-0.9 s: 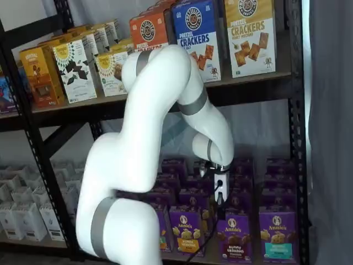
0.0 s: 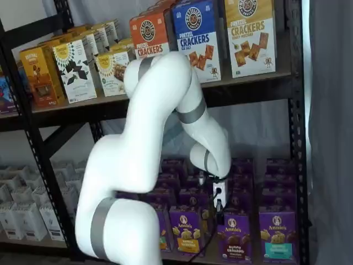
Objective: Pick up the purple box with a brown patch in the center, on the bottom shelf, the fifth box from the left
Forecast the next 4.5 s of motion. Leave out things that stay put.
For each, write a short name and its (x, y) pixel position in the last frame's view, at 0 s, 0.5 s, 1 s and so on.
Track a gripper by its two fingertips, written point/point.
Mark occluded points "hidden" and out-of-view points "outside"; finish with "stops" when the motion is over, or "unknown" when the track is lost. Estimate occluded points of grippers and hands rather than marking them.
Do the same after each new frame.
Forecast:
gripper: (221, 222)/(223, 203) (225, 222)/(227, 205) (228, 225)/(230, 207) (229, 227)/(230, 209) (229, 227)/(230, 212) (229, 228)/(230, 214) (229, 226)/(230, 216) (229, 226)/(230, 219) (229, 226)/(229, 221) (226, 227)/(226, 222)

